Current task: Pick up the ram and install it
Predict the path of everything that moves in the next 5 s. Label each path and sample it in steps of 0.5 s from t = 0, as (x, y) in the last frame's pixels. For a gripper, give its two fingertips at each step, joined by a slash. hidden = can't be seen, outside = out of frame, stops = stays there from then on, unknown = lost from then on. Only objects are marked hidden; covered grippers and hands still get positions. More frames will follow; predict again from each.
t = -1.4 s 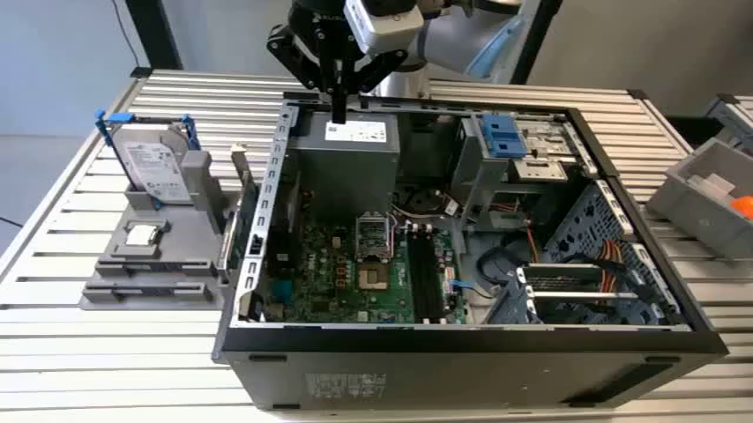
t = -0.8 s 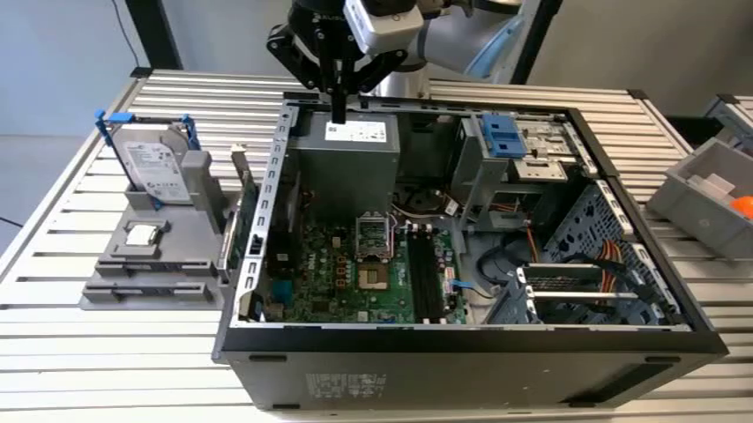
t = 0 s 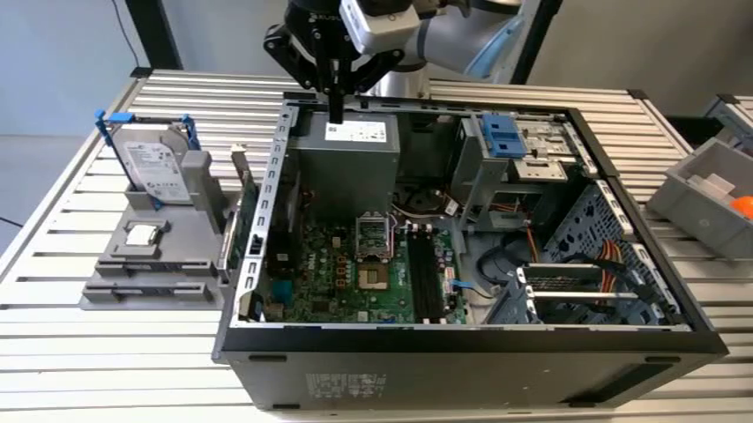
gripper: (337, 119)/(337, 119) (333, 119)/(333, 119) (330, 118)/(330, 118) (327, 118)/(327, 118) (325, 118)/(325, 118) (323, 118)/(323, 118) (321, 118)/(321, 118) (320, 118)/(320, 118) (318, 118)/(318, 118) stops

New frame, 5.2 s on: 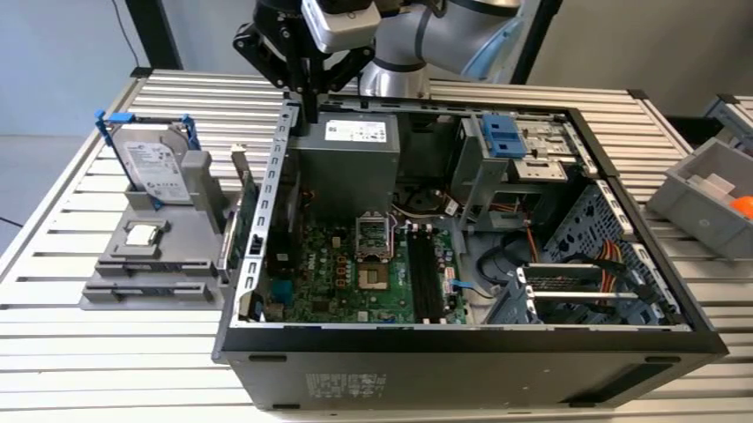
gripper: (313, 118)/(313, 118) (311, 118)/(311, 118) (309, 118)/(309, 118) (308, 118)/(308, 118) (306, 118)/(306, 118) (305, 118)/(305, 118) (303, 118)/(303, 118) (302, 118)/(302, 118) stops

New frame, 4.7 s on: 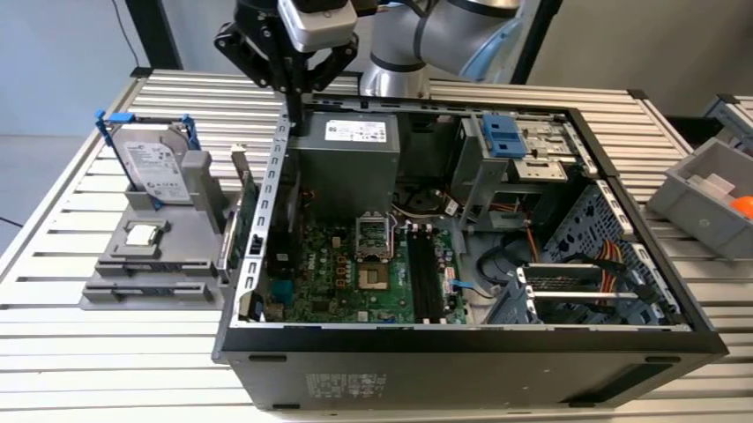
gripper: (298, 118)/(298, 118) (296, 118)/(296, 118) (294, 117)/(294, 117) (292, 117)/(292, 117) (291, 117)/(291, 117) (289, 117)/(289, 117) (288, 117)/(288, 117) (286, 117)/(286, 117) (284, 117)/(284, 117) stops

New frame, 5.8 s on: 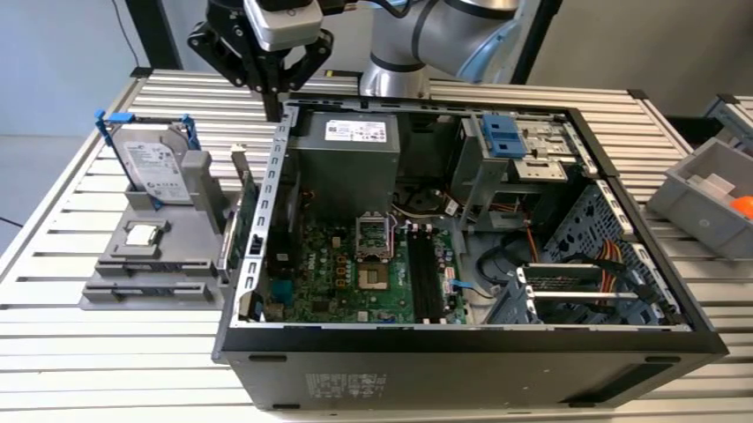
gripper: (276, 117)/(276, 117) (273, 117)/(273, 117) (272, 117)/(272, 117) (270, 117)/(270, 117) (268, 117)/(268, 117) (266, 117)/(266, 117) (265, 117)/(265, 117) (263, 117)/(263, 117) (261, 117)/(261, 117) stops

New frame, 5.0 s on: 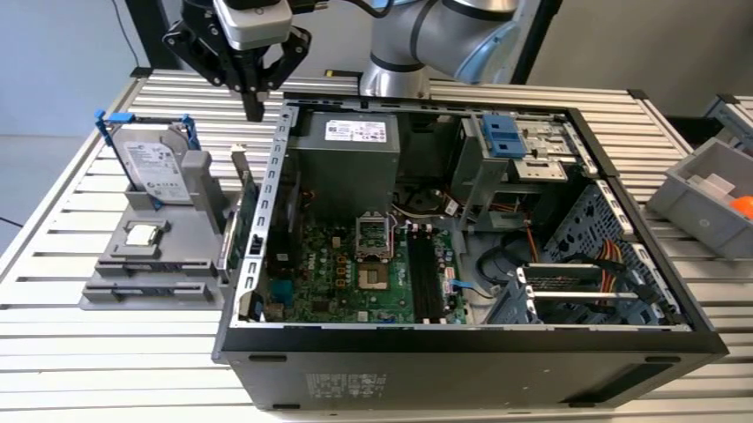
gripper: (256, 117)/(256, 117) (251, 116)/(251, 116) (244, 116)/(244, 116) (239, 116)/(239, 116) (235, 116)/(235, 116) (231, 116)/(231, 116) (229, 116)/(229, 116) (226, 116)/(226, 116) (223, 116)/(223, 116) (219, 116)/(219, 116) (214, 115)/(214, 115)

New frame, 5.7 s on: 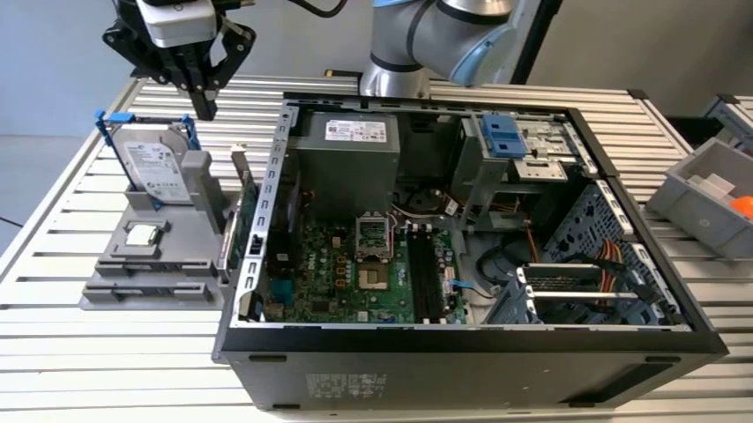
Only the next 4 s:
gripper: (208, 115)/(208, 115) (204, 115)/(204, 115) (200, 115)/(200, 115) (196, 115)/(196, 115) (192, 115)/(192, 115) (188, 115)/(188, 115) (185, 115)/(185, 115) (182, 115)/(182, 115) (178, 114)/(178, 114)

